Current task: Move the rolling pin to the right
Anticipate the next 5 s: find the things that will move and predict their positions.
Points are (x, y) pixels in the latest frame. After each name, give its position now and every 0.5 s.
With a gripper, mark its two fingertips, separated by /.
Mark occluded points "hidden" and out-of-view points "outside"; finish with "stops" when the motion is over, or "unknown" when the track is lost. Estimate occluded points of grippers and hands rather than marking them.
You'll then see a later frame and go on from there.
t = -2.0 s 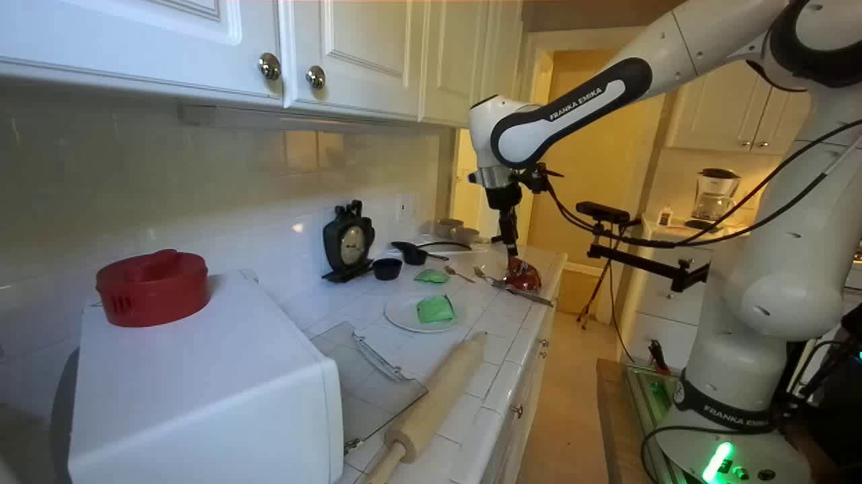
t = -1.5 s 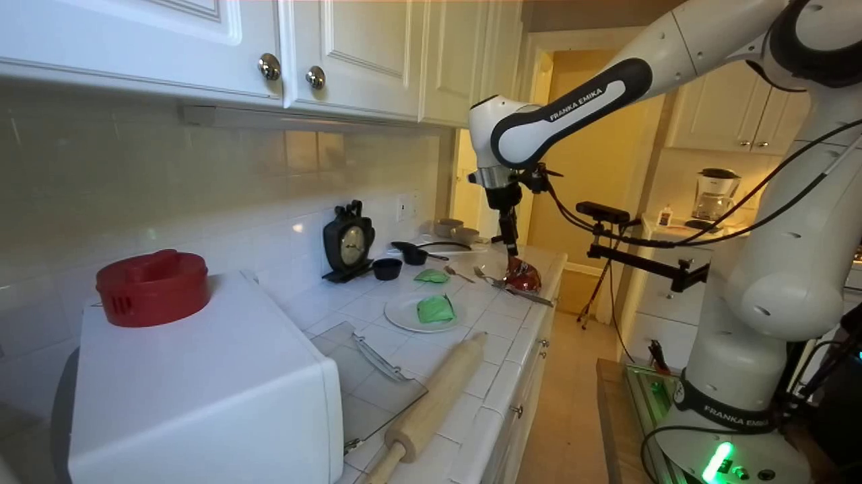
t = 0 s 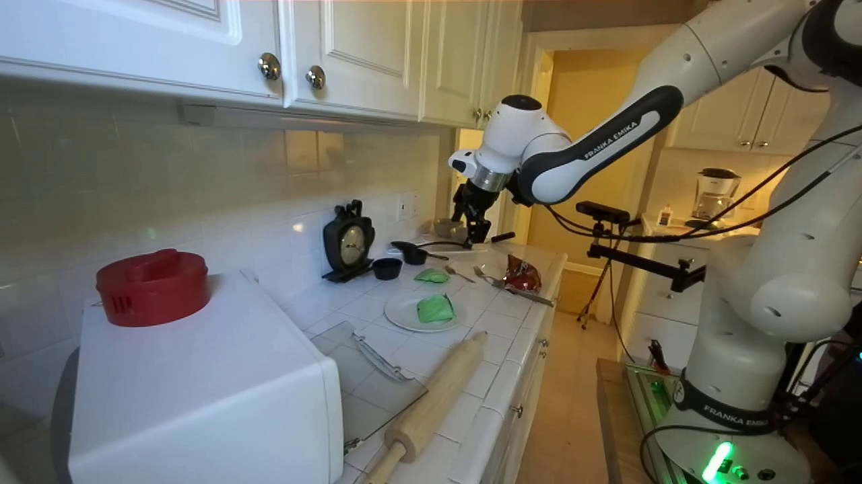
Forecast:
gripper: (454, 221)/(465, 246) (461, 235)/(470, 256) (445, 246)/(464, 265) (475, 269)/(507, 276) (478, 273)/(508, 281) (440, 291)/(471, 304) (431, 308)/(465, 320) (435, 314)/(470, 326) (440, 321)/(476, 332) (467, 335)/(504, 346) (476, 318)/(510, 332)

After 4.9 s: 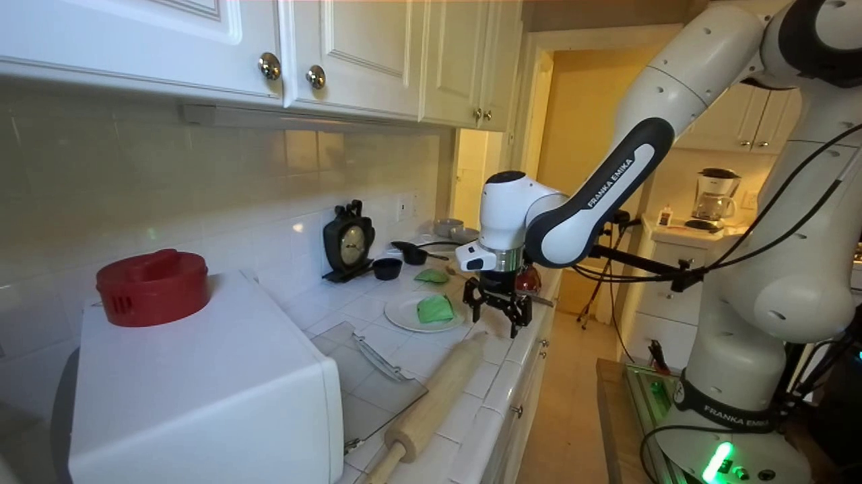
gripper: (476, 320)/(511, 335) (471, 316)/(504, 331) (461, 326)/(494, 342) (452, 337)/(486, 353) (452, 339)/(487, 355) (462, 344)/(494, 359) (471, 343)/(488, 353) (478, 347)/(479, 348) (479, 345)/(480, 345) (473, 342)/(491, 351) (464, 339)/(498, 354)

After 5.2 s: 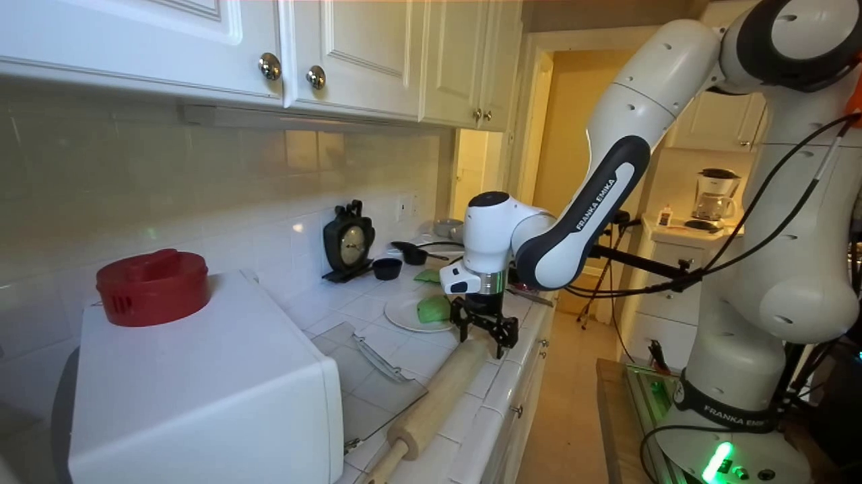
wooden rolling pin: (438, 401) (437, 400) (432, 398) (443, 388) (449, 370) (451, 351) (458, 340) (467, 327) (469, 332) (466, 335) (464, 327)
gripper: (464, 339)/(497, 355) (467, 343)/(484, 351) (467, 344)/(477, 349) (476, 344)/(485, 348) (493, 322)/(501, 327) (501, 307)/(509, 312) (511, 303)/(518, 308) (525, 300)/(532, 305) (524, 312)/(530, 317) stops

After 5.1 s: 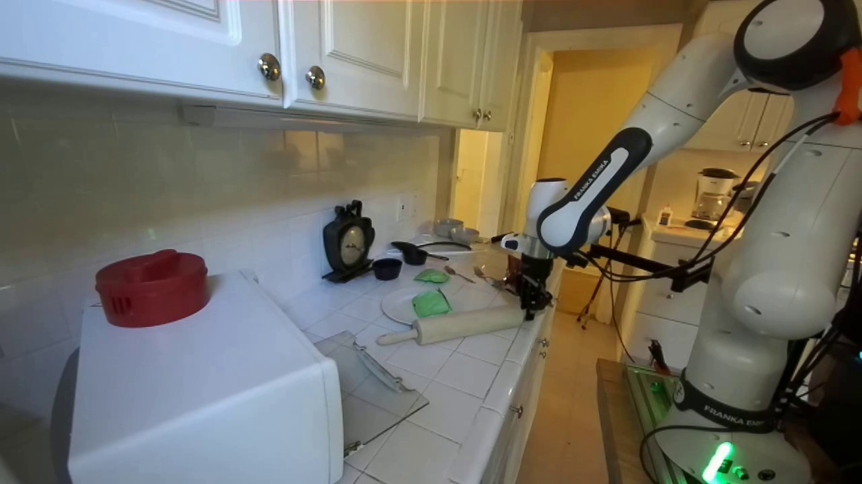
gripper: (523, 314)/(528, 319) (522, 313)/(528, 318) (521, 299)/(527, 304) (521, 298)/(527, 303) (520, 307)/(526, 311) (515, 316)/(521, 321) (504, 311)/(519, 325) (500, 312)/(514, 325) (498, 307)/(517, 326) (500, 310)/(515, 326) (505, 308)/(519, 323)

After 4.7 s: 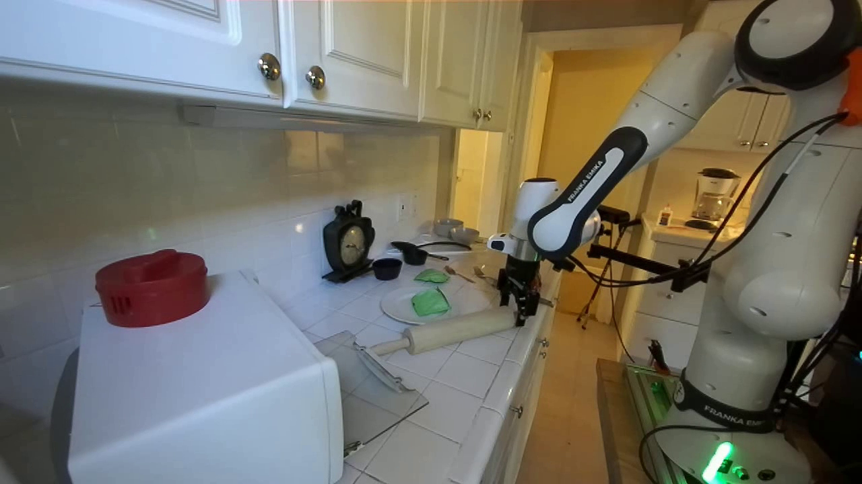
wooden rolling pin: (458, 331) (458, 331) (452, 328) (451, 327) (446, 316) (442, 306) (443, 301) (444, 297) (441, 310) (437, 325) (435, 324)
gripper: (503, 308)/(518, 324) (506, 312)/(516, 323) (505, 318)/(510, 323) (503, 314)/(508, 319) (500, 299)/(504, 304) (497, 287)/(500, 293) (497, 279)/(499, 286) (500, 278)/(503, 285) (496, 301)/(499, 308) (492, 316)/(495, 323) (489, 315)/(492, 322)

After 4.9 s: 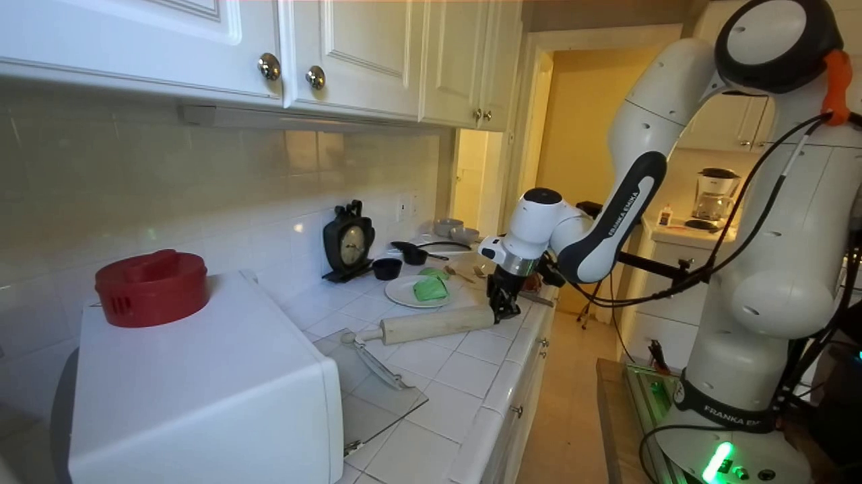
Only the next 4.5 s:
gripper: (489, 315)/(493, 322) (487, 312)/(490, 319) (487, 313)/(490, 320) (486, 312)/(488, 319) (487, 314)/(490, 321) (495, 317)/(504, 336) (496, 316)/(507, 337) (487, 310)/(499, 332) (477, 310)/(492, 336) (473, 296)/(486, 325)

